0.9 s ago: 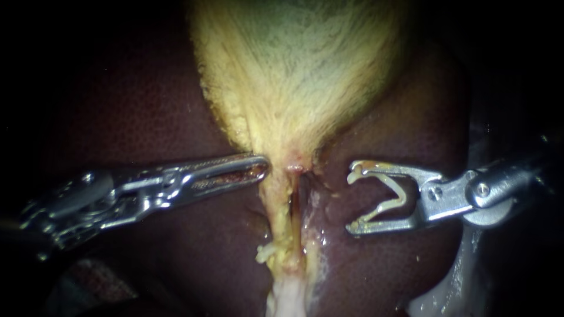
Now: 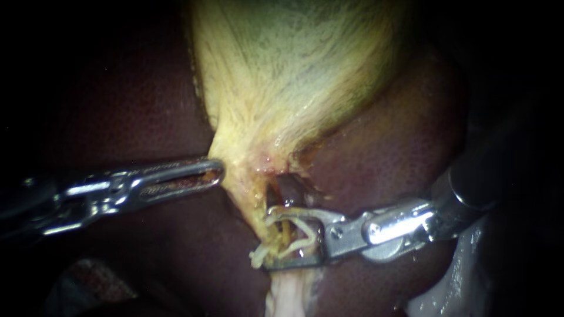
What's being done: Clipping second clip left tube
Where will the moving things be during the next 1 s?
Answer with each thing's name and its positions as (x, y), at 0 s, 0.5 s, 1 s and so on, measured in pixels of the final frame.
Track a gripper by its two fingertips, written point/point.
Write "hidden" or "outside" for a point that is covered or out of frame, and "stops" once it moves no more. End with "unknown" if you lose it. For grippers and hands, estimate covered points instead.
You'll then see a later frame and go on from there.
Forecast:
white surgical clip: (292, 236) (285, 239) (268, 247)
left gripper: (222, 166)/(221, 176) (226, 172)/(225, 182) (232, 173)/(230, 184)
right gripper: (269, 212)/(264, 265) (269, 213)/(260, 267) (247, 233)/(243, 261)

